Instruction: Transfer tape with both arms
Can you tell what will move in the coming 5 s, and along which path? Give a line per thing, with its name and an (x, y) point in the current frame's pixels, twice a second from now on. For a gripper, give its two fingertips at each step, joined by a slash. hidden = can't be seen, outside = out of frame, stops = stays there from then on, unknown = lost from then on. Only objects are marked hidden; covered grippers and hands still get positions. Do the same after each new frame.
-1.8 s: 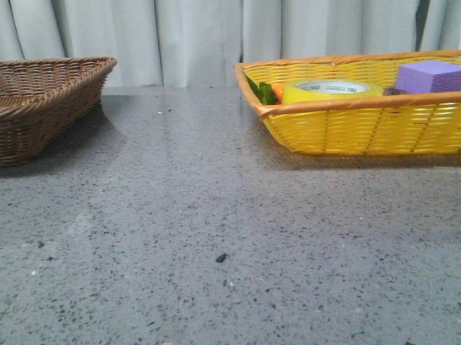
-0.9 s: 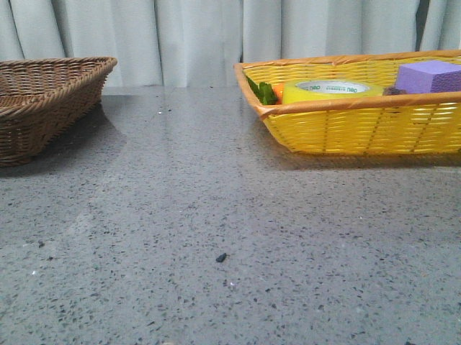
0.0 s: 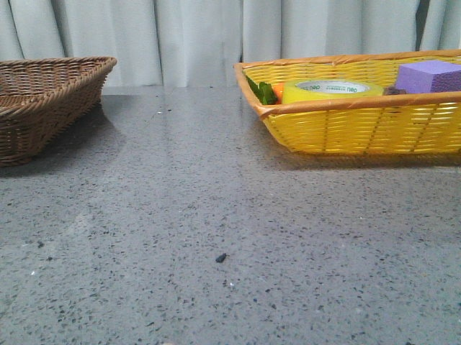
yellow tape roll: (333, 112) (333, 112) (333, 112) (333, 112) (333, 112) (333, 112) (333, 112) (333, 112) (333, 112) (334, 112) (343, 111)
right black gripper: outside outside outside outside outside outside outside outside (339, 41)/(385, 42) (290, 105)/(327, 102) (295, 117)/(315, 115)

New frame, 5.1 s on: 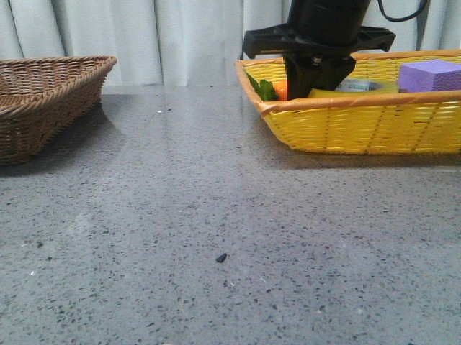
yellow tape roll: (348, 110) (316, 42) (174, 47) (165, 106) (159, 141) (159, 141) (159, 141) (159, 141) (159, 141) (153, 144) (148, 109)
left black gripper: outside outside outside outside outside outside (81, 9)/(119, 11) (120, 65)/(157, 71) (162, 138)/(196, 150) (177, 149)/(198, 161) (179, 120)/(194, 131)
right black gripper: (297, 116)/(311, 114) (264, 49)/(279, 45) (115, 45)/(133, 41) (108, 96)/(139, 92) (104, 94)/(146, 91) outside outside outside outside outside outside

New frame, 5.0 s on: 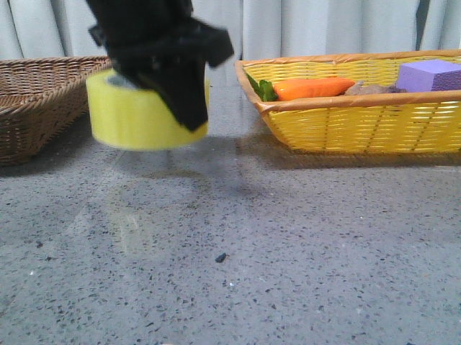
yellow tape roll: (148, 109) (56, 0) hidden hidden hidden (0, 113) stops
left black gripper: (179, 120)/(194, 131) outside outside outside (1, 105)/(18, 113) (0, 82)/(23, 89) outside outside outside outside outside

